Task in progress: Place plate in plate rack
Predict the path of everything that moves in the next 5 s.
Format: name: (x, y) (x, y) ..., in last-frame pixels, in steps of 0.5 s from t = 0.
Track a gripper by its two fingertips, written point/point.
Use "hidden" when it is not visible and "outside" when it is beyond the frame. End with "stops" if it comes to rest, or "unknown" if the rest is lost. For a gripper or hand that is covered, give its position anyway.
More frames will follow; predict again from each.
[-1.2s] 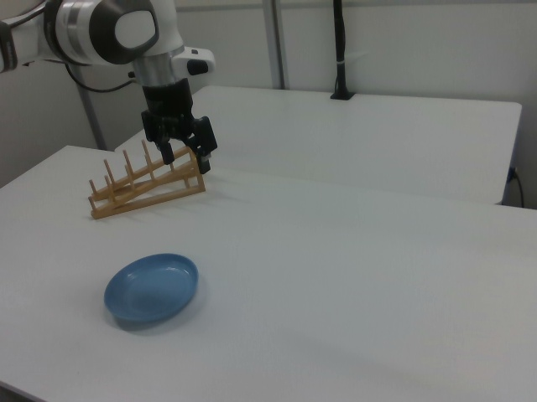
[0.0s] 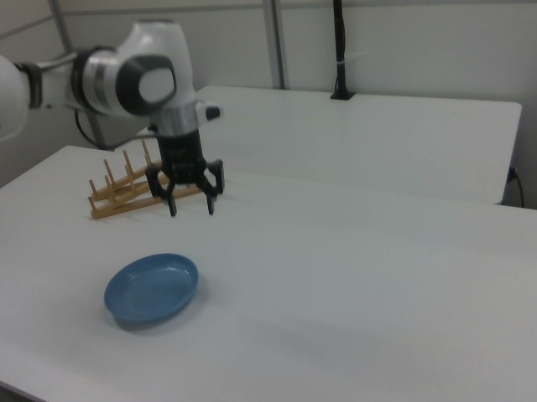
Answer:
blue plate: (152, 288) (152, 288) (152, 287) (156, 259) (163, 210) (167, 156) (166, 106) (168, 102) (170, 98) (173, 108) (179, 128)
gripper: (209, 211)/(174, 213) (209, 256)/(184, 259) (202, 272)/(186, 274) (197, 263)/(193, 264) (201, 222)/(199, 222) (202, 144)/(201, 144) (185, 99)/(184, 99) (185, 99)/(184, 99) (175, 89)/(174, 89) (180, 102)/(179, 102) (182, 119)/(180, 119)

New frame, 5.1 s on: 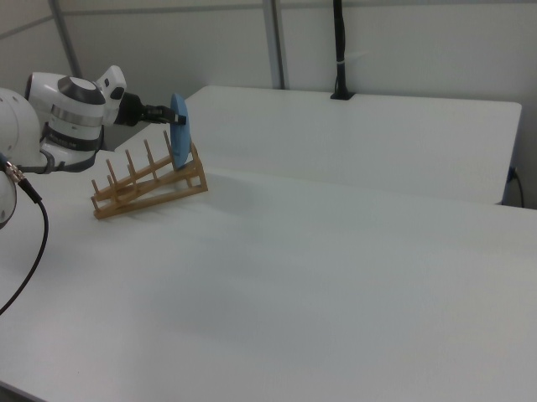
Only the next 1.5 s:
gripper: (182, 120)/(179, 120) (176, 103)/(162, 100) (193, 124)/(171, 118) (211, 159)/(178, 153)

